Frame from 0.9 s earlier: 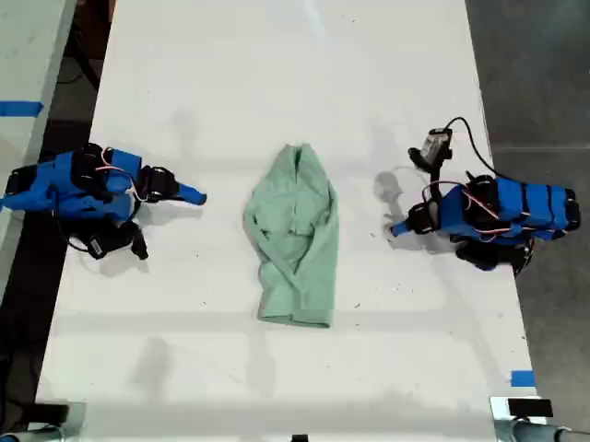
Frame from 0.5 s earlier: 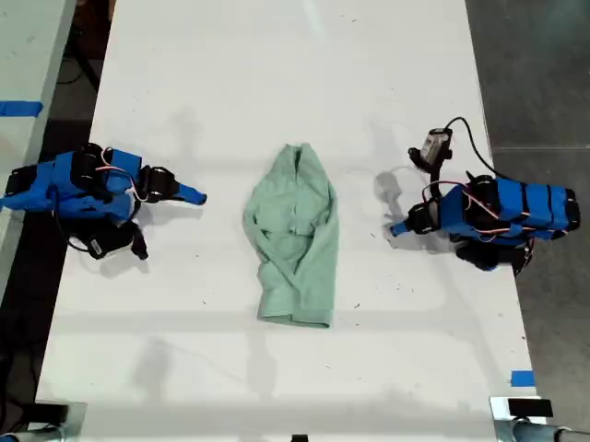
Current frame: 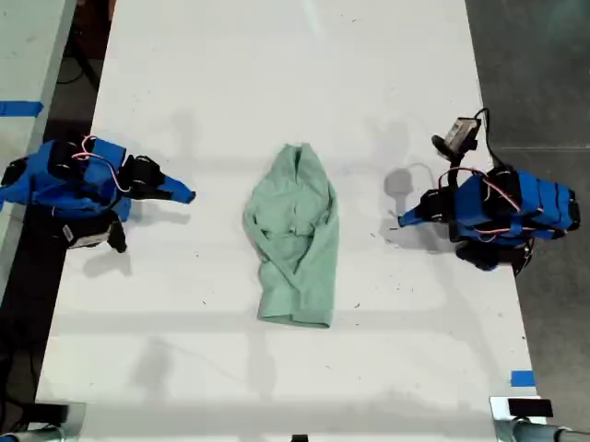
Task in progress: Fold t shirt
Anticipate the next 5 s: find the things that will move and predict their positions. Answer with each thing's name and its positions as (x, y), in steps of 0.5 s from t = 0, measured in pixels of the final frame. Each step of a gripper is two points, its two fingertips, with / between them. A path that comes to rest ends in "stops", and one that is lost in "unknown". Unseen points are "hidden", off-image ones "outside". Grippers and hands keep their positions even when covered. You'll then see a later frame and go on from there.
green t-shirt: (294, 236) (294, 236) (294, 236) (294, 236) (295, 241) (293, 229) (294, 215) (296, 201) (297, 196) stops
robot's left gripper: (192, 204)/(193, 204) (218, 250)/(227, 250) (247, 302)/(259, 305) (270, 314)/(281, 318) (276, 318)/(276, 318) (272, 289)/(273, 289) (282, 188)/(282, 188) (277, 170)/(288, 170) (265, 150)/(280, 149) (220, 137)/(220, 137) (192, 221)/(192, 221)
robot's right gripper: (401, 223)/(402, 223) (370, 243)/(372, 243) (336, 289)/(358, 284) (330, 305)/(350, 300) (325, 311)/(328, 310) (308, 273)/(310, 273) (326, 182)/(329, 182) (340, 169)/(352, 169) (344, 162)/(371, 163) (379, 156)/(382, 156) (403, 222)/(405, 223)

